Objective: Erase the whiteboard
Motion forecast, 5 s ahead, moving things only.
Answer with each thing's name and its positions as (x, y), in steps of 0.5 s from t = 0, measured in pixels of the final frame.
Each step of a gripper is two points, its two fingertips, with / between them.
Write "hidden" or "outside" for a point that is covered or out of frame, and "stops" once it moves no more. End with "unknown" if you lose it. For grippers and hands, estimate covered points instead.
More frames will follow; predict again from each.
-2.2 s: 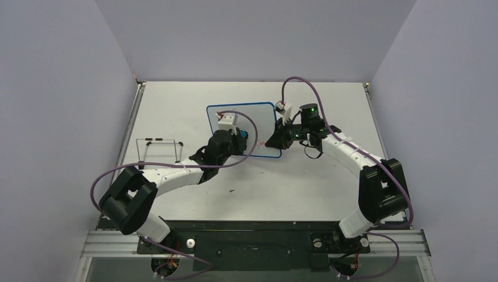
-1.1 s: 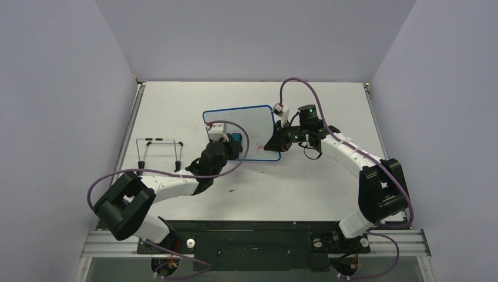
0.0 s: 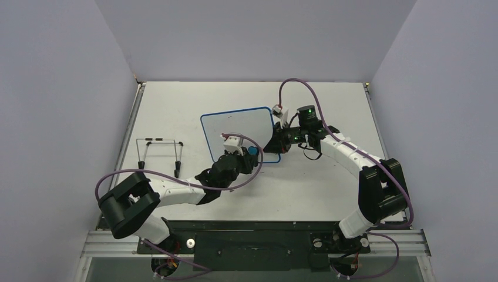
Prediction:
blue bone-shaped eraser: (251, 155) (225, 147) (237, 148) (249, 148) (260, 149) (255, 143) (254, 143) (258, 153) (256, 154) (253, 155) (252, 158)
robot's left gripper: (252, 154)/(255, 154) (227, 146)/(230, 146) (256, 145)/(259, 145) (261, 145)/(264, 146) (260, 147)/(263, 148) (259, 143)/(262, 143) (246, 140)/(250, 141) (258, 153)/(261, 154) (242, 151)/(245, 151) (259, 154)/(263, 154) (242, 152)/(246, 152)

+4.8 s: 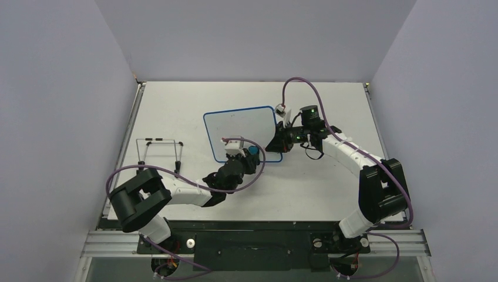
blue-framed whiteboard: (243, 135) (243, 135) (249, 133) (254, 131) (254, 131) (254, 131) (254, 134) (253, 136) (251, 137) (248, 139) (243, 137)
blue bone-shaped eraser: (251, 155) (252, 161) (250, 175) (249, 186) stops
robot's left gripper: (253, 153)/(256, 153) (253, 156)/(256, 157) (247, 180)/(250, 180) (241, 184)/(250, 185) (240, 185)/(251, 187) (231, 161)/(243, 163) (210, 112)/(223, 125) (221, 108)/(229, 125) (233, 116)/(235, 133) (240, 132)/(240, 133) (236, 132)/(236, 133)
robot's right gripper: (266, 149)/(267, 148) (266, 150)/(266, 149) (275, 146)/(276, 145) (276, 145)/(276, 144) (276, 145)/(277, 144) (276, 145)/(277, 144) (279, 146)/(279, 145) (277, 148)/(277, 146) (276, 148)/(276, 146) (277, 146)/(277, 144) (278, 155)/(282, 142)

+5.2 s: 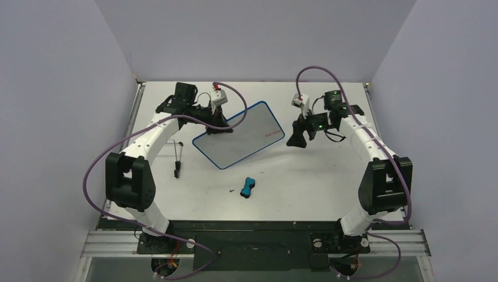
blue bone-shaped eraser: (247, 187) (247, 187) (247, 187) (247, 187) (247, 187) (261, 168) (275, 139) (268, 131) (261, 136) (258, 140) (261, 136)
robot's right gripper: (287, 143)/(294, 130) (285, 183)/(275, 161) (257, 194)/(242, 182) (253, 188)/(243, 180) (250, 191)/(244, 186) (258, 184)/(256, 181) (276, 138)/(278, 134) (265, 128)/(269, 126) (258, 136)/(261, 136) (263, 133)/(267, 134) (252, 138)/(256, 139)

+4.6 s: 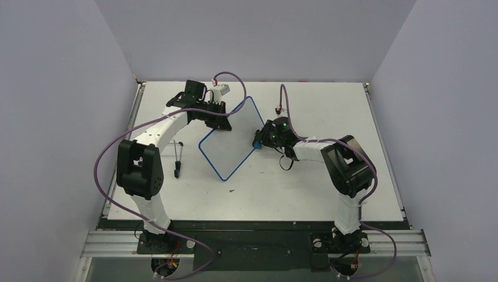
blue bone-shaped eraser: (258, 140) (263, 134) (253, 137) (259, 134) (261, 132) (245, 140) (261, 121) (264, 117) (254, 129) (256, 137) (266, 138)
robot's right gripper: (256, 137)/(260, 138) (260, 133)/(263, 134) (251, 134)/(255, 135) (259, 130)/(262, 131) (259, 130)/(262, 131) (240, 139)/(243, 138) (262, 114)/(266, 115) (262, 117)/(266, 117) (242, 137)/(245, 136) (261, 134)/(264, 134) (263, 136)/(267, 136)

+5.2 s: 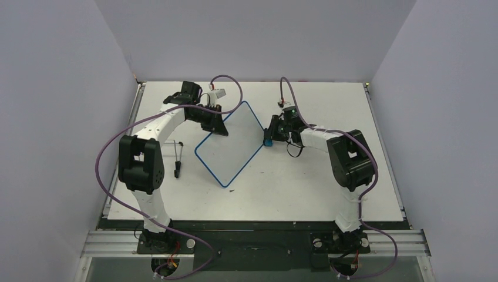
blue-framed whiteboard: (231, 143) (231, 143) (232, 145) (234, 147) (238, 149) (240, 149) (240, 156) (240, 161) (241, 163) (243, 163) (247, 158)
blue bone-shaped eraser: (268, 138) (248, 139) (253, 144) (281, 149) (311, 155) stops
robot's left gripper: (227, 134)/(228, 134) (227, 134)/(228, 134) (228, 134)/(229, 135) (233, 137)/(234, 137) (235, 139)/(235, 140) (236, 140)/(237, 141) (237, 149)/(238, 150) (239, 153)/(239, 154) (238, 155)/(238, 156) (239, 158)/(239, 159) (235, 147)/(238, 155)
robot's right gripper: (266, 136)/(270, 136) (245, 138)/(249, 137) (235, 151)/(239, 150) (300, 144)/(303, 142) (309, 158)/(317, 152) (310, 151)/(319, 141) (297, 169)/(292, 150) (296, 157)/(295, 135) (277, 162)/(274, 146) (272, 161)/(271, 157) (275, 159)/(274, 158)

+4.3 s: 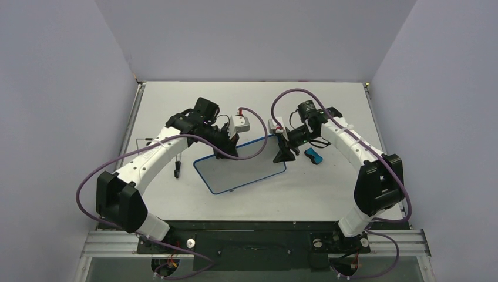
blue-framed whiteboard: (242, 164) (245, 160) (249, 155) (237, 130) (197, 121) (159, 124) (150, 133) (153, 142) (153, 145) stops
robot's left gripper: (238, 157)/(239, 158) (238, 156)/(239, 160) (220, 125)/(225, 134) (189, 119)/(200, 129) (173, 119)/(188, 129) (160, 123)/(177, 132) (162, 122)/(180, 131) (165, 123)/(182, 132) (165, 123)/(183, 132) stops
robot's right gripper: (273, 161)/(271, 153) (272, 162)/(271, 160) (276, 160)/(276, 158) (264, 132)/(264, 131) (217, 118)/(218, 116) (176, 125)/(177, 124) (175, 137)/(176, 136) (177, 143)/(177, 143) (177, 147)/(178, 146) (181, 148)/(183, 145) (186, 156)/(190, 147)

